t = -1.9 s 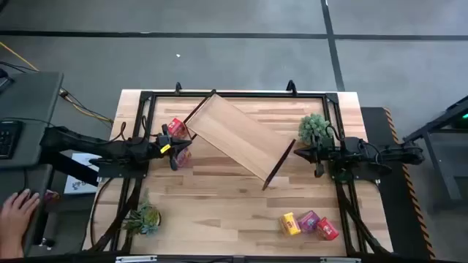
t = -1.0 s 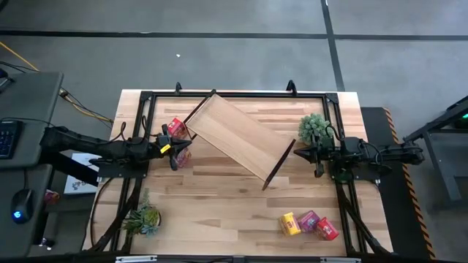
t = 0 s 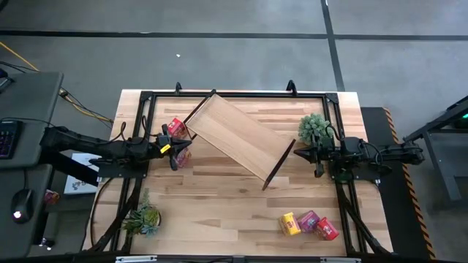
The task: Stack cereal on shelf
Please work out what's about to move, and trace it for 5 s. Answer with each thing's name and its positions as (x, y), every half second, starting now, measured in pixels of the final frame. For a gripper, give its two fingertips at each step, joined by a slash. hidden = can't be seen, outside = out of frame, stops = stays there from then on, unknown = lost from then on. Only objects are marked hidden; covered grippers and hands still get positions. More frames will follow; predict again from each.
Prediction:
robot's right gripper: (293, 151)/(293, 151) (293, 151)/(293, 151) (293, 151)/(293, 151) (293, 151)/(293, 151) (293, 151)/(293, 151) (300, 141)/(300, 141) (314, 131)/(312, 126) (293, 168)/(294, 158) (295, 210)/(304, 204) (287, 220)/(298, 216) (287, 217)/(297, 212)

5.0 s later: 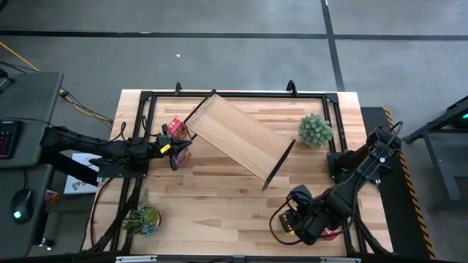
yellow cereal box: (290, 224) (290, 224) (290, 224) (289, 222) (288, 221) (287, 221) (286, 221) (286, 221) (240, 225) (254, 148) (268, 142)
robot's right gripper: (287, 217)/(297, 212) (287, 217)/(296, 211) (286, 217)/(296, 210) (286, 221)/(300, 212) (282, 227)/(297, 218) (282, 224)/(296, 215) (280, 223)/(294, 214) (284, 221)/(290, 217) (245, 216)/(247, 209) (259, 149)/(263, 142) (271, 140)/(275, 133)

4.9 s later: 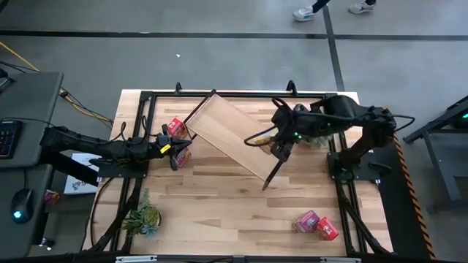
yellow cereal box: (268, 144) (268, 136) (275, 137) (281, 137) (286, 138) (284, 138) (283, 139) (285, 142) (286, 142) (285, 141) (282, 138)
robot's right gripper: (272, 139)/(276, 132) (266, 131)/(270, 124) (268, 126)/(272, 119) (280, 133)/(284, 127) (281, 134)/(285, 128) (281, 134)/(285, 128) (280, 136)/(284, 130) stops

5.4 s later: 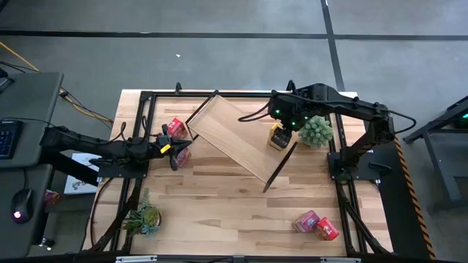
robot's left gripper: (191, 143)/(191, 143) (191, 143)/(191, 143) (191, 143)/(191, 143) (191, 143)/(191, 143) (191, 143)/(191, 143) (191, 143)/(191, 143) (191, 143)/(191, 143) (191, 143)/(191, 143) (189, 134)/(189, 136) (171, 132)/(174, 145) (169, 139)/(165, 151)
robot's right gripper: (277, 136)/(283, 127) (280, 137)/(286, 129) (279, 137)/(287, 131) (278, 138)/(288, 133) (276, 135)/(284, 128) (276, 118)/(282, 107) (304, 128)/(308, 118) (294, 130)/(297, 118) stops

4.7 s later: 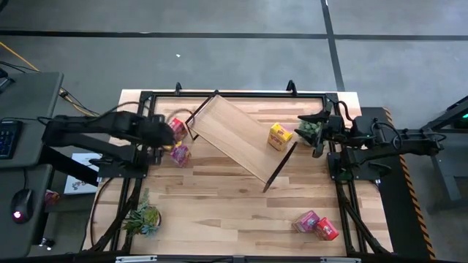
yellow cereal box: (166, 142) hidden hidden (166, 142) (166, 142) (165, 141) (165, 140) (174, 135) (190, 126) (230, 134) (247, 146)
robot's left gripper: (168, 136)/(167, 149) (170, 137)/(166, 149) (170, 136)/(166, 148) (169, 138)/(165, 149) (169, 139)/(164, 150) (169, 139)/(164, 149) (167, 141)/(164, 147) (169, 133)/(168, 139) (182, 120)/(182, 127) (222, 125)/(220, 133) (244, 140)/(241, 147)

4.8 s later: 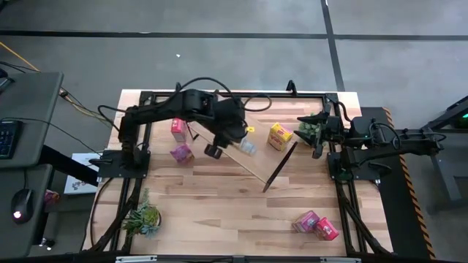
yellow cereal box: (244, 145) (252, 148) (257, 151) (251, 149) (251, 149) (251, 149) (251, 149) (252, 150) (255, 151) (259, 153) (260, 155)
robot's left gripper: (237, 136)/(233, 143) (250, 142)/(246, 149) (254, 141)/(249, 150) (257, 140)/(251, 151) (259, 138)/(253, 149) (239, 127)/(236, 134) (236, 141)/(236, 142) (240, 148)/(240, 148) (246, 149)/(246, 149) (255, 150)/(255, 150) (245, 140)/(245, 140)

